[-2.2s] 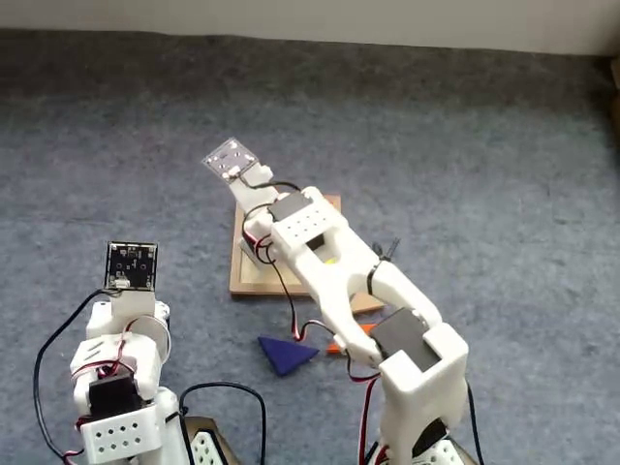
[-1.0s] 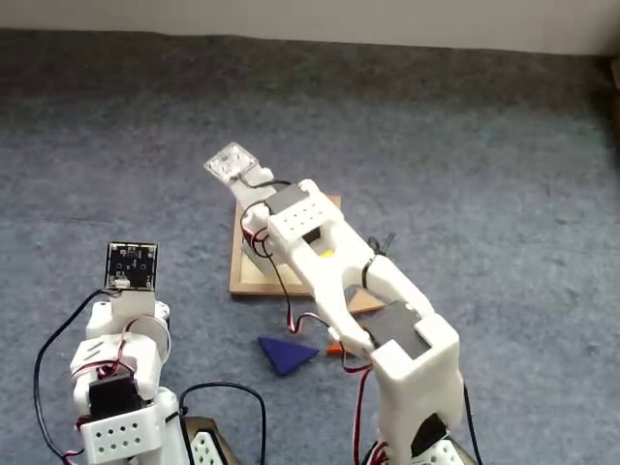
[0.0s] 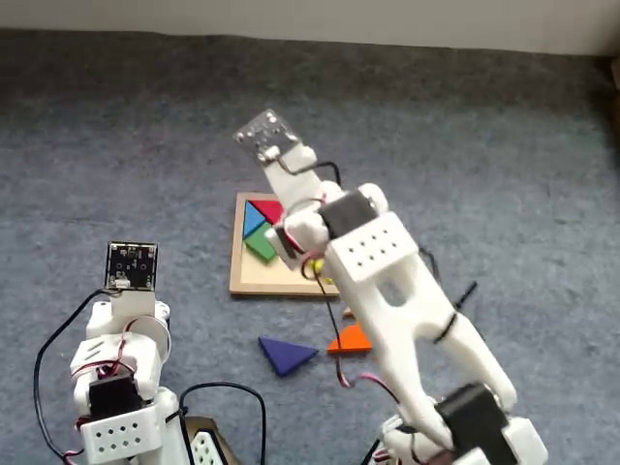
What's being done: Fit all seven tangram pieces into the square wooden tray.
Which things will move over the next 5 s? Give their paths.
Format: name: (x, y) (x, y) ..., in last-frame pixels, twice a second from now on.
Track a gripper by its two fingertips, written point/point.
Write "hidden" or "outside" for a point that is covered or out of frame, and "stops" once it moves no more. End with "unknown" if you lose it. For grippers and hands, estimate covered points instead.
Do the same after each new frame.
small tan triangle: (363, 303) hidden hidden hidden hidden hidden hidden hidden (353, 294) hidden hidden
orange parallelogram: (358, 338) (358, 338) (358, 338) (358, 338) (358, 337) (360, 345) (363, 355) stops
right gripper: (305, 244)/(326, 229) (344, 289)/(366, 275) (370, 311)/(392, 298) (358, 324)/(377, 306) (361, 323)/(377, 302) (362, 319)/(377, 297) (361, 314)/(375, 293) (353, 308)/(367, 287) (359, 299)/(372, 277) (358, 302)/(371, 280) (354, 316)/(364, 290)

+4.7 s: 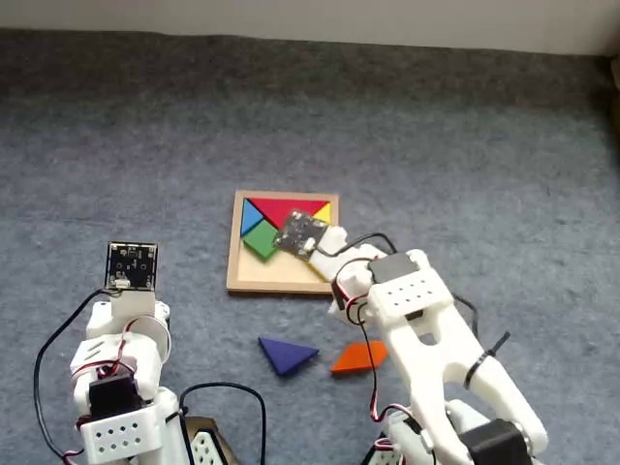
right gripper: (356, 307)/(368, 284) (353, 322)/(361, 294) (355, 319)/(364, 292) (358, 316)/(366, 290) (358, 313)/(365, 288) (357, 306)/(361, 285) (357, 304)/(361, 283) (361, 293)/(365, 270) (358, 303)/(362, 278) stops

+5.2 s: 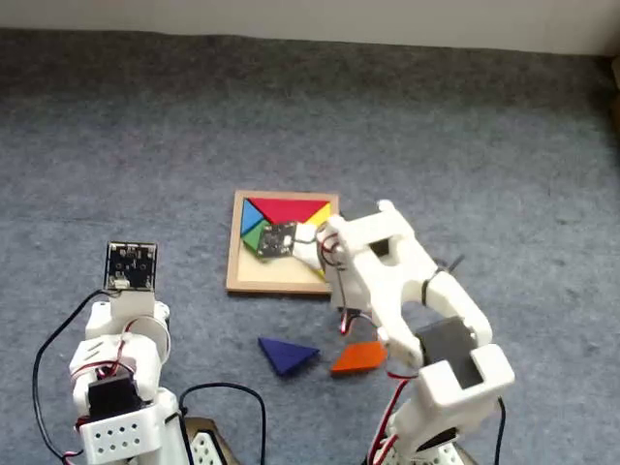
right gripper: (354, 304)/(357, 278) (354, 289)/(358, 266) (356, 300)/(361, 274) (347, 312)/(357, 285) (346, 312)/(354, 288) (344, 312)/(351, 290) (344, 309)/(350, 288) (340, 295)/(346, 275) (301, 289)/(307, 268) (290, 272)/(296, 252) (290, 268)/(298, 248)

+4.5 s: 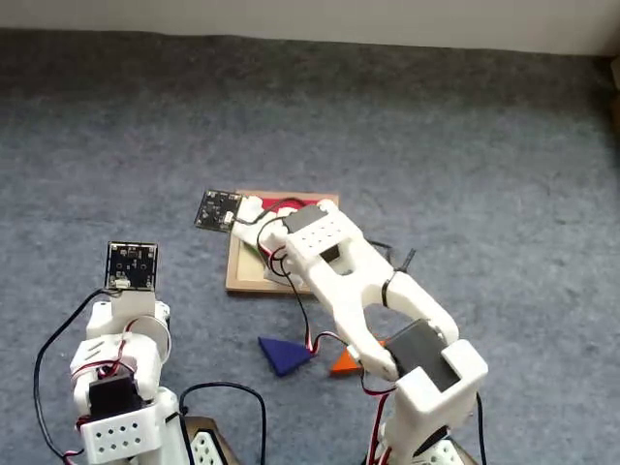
orange parallelogram: (363, 357) (363, 357) (363, 357) (363, 357) (363, 357) (363, 357) (364, 329) (366, 282) (367, 258) stops
right gripper: (290, 272)/(296, 252) (290, 268)/(298, 248) (296, 267)/(306, 247) (326, 275)/(342, 258) (356, 284)/(378, 270) (368, 334)/(392, 326) (374, 335)/(398, 331) (375, 305)/(398, 302) (371, 286)/(396, 281) (360, 278)/(389, 266) (351, 289)/(382, 268)

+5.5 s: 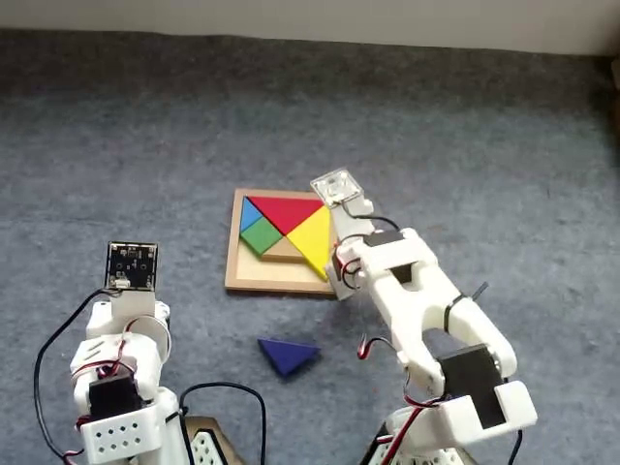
orange parallelogram: (364, 258) (374, 249) (360, 237) (326, 257) (298, 275) (296, 271) (291, 272) (287, 273) (286, 274) hidden hidden
right gripper: (350, 274)/(378, 257) (364, 261)/(386, 250) (353, 249)/(374, 238) (320, 269)/(340, 255) (295, 286)/(312, 270) (292, 282)/(309, 265) (288, 283)/(304, 266) (284, 285)/(299, 266) (281, 286)/(295, 267) (280, 287)/(296, 267) (282, 282)/(300, 261)

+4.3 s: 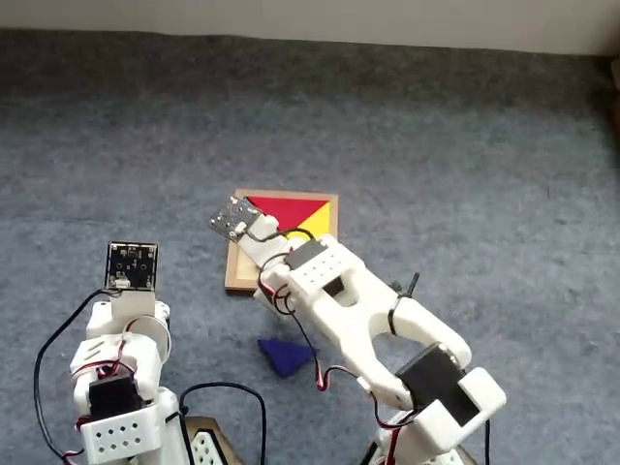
orange parallelogram: hidden hidden hidden (291, 278) hidden (279, 281) (276, 281) (270, 282) hidden hidden hidden
large yellow triangle: (314, 239) hidden hidden hidden (314, 239) (314, 245) hidden hidden hidden hidden (316, 254)
right gripper: (279, 289)/(294, 269) (281, 284)/(299, 263) (284, 280)/(303, 257) (286, 275)/(307, 251) (287, 288)/(306, 262) (289, 299)/(305, 275) (290, 299)/(306, 276) (290, 292)/(306, 268) (281, 297)/(296, 273) (273, 302)/(287, 277) (272, 300)/(287, 276)

